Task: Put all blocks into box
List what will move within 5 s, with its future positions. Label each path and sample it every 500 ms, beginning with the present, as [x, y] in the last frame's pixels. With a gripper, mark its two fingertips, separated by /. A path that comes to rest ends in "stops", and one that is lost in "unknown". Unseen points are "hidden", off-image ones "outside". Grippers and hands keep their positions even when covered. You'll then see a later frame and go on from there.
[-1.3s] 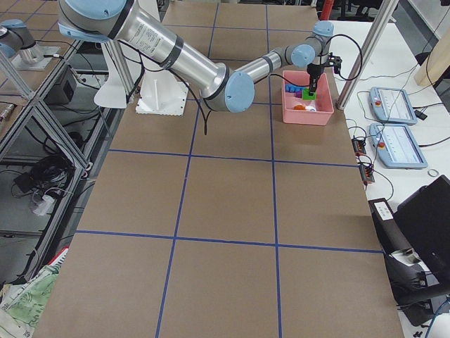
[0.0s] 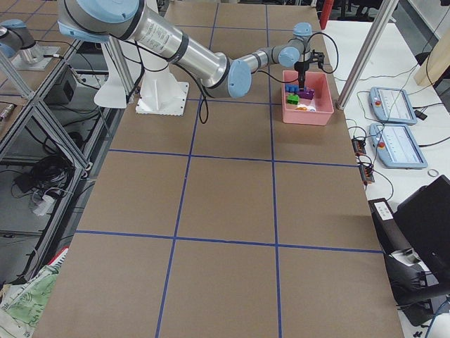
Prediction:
robot's right gripper: [301, 83]/[301, 92] [304, 81]/[304, 92] [312, 94]/[315, 106] [319, 134]/[327, 150] [301, 178]/[310, 199] [257, 196]/[263, 218] [230, 207]/[231, 231] [227, 206]/[227, 230] [227, 203]/[228, 227] [227, 199]/[228, 223] [228, 198]/[230, 221]

